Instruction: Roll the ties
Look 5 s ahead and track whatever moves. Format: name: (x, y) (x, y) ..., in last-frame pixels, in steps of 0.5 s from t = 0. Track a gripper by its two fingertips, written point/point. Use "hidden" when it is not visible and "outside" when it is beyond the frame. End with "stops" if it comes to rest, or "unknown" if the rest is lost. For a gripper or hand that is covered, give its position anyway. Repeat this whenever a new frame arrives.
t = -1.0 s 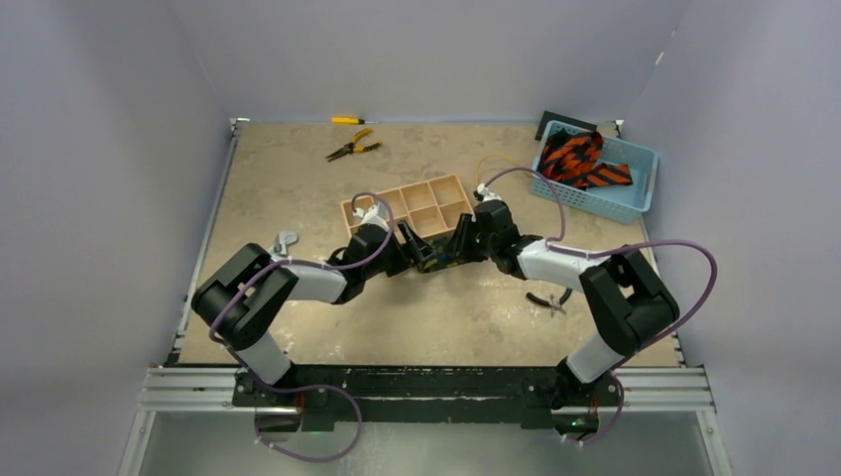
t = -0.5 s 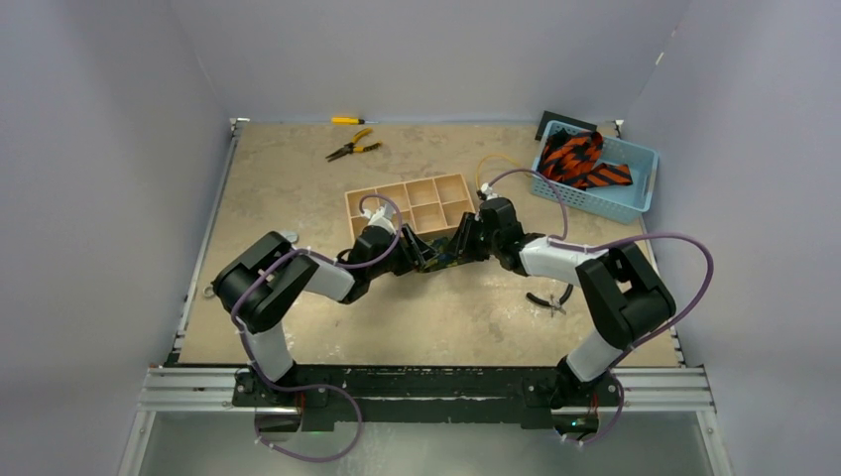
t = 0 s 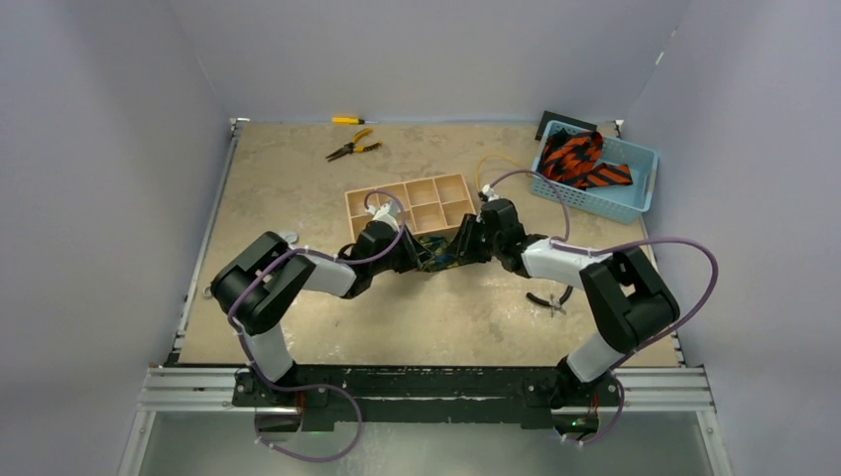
dark green patterned tie: (438, 252) (428, 247) (415, 212) (426, 174) (444, 168) (455, 161) (443, 169) (428, 180) (426, 184) stops
robot's left gripper: (429, 256)/(433, 254) (407, 250)/(412, 249) (399, 202)/(404, 202) (418, 178)/(424, 178) (436, 174)/(442, 175) (450, 158)/(455, 158) (412, 167)/(416, 165) (400, 180)/(405, 179) (407, 176)/(412, 176) (404, 182)/(409, 183) (404, 187)/(409, 188)
robot's right gripper: (448, 249)/(457, 252) (462, 228)/(475, 232) (463, 225)/(477, 228) (462, 220)/(475, 224) (479, 218)/(492, 223) (478, 218)/(488, 225) (471, 212)/(481, 218) (470, 213)/(480, 220) (470, 213)/(481, 219) (471, 215)/(483, 222) (464, 220)/(469, 222)

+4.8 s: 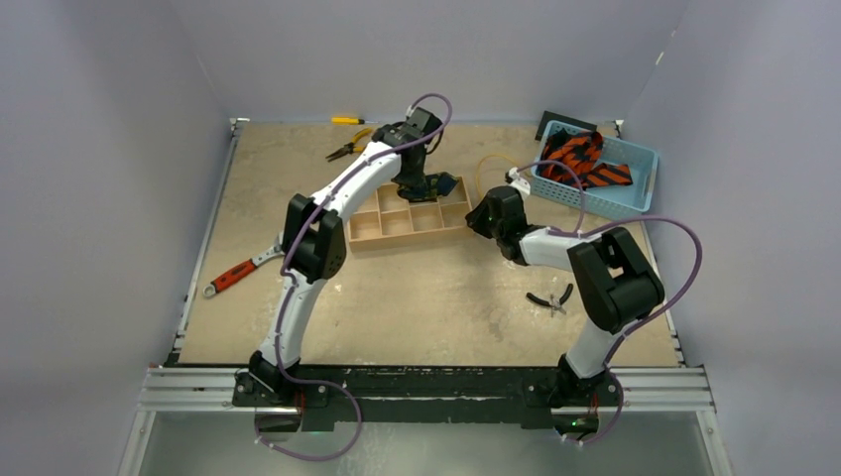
robot's left gripper: (404, 184)/(409, 185) (401, 192)/(406, 194) (413, 197)/(418, 200) (420, 201)/(424, 204) (417, 187)/(438, 200) (385, 157)/(410, 163) (412, 167)/(431, 169) (424, 185)/(426, 185) (425, 191)/(427, 191) (416, 186)/(428, 186) (404, 178)/(420, 178)
robot's right gripper: (468, 217)/(473, 219) (459, 233)/(464, 235) (459, 234)/(464, 236) (461, 236)/(466, 239) (463, 245)/(473, 250) (462, 247)/(478, 253) (461, 250)/(476, 255) (465, 246)/(477, 251) (468, 240)/(479, 245) (471, 235)/(484, 241) (474, 231)/(489, 237)

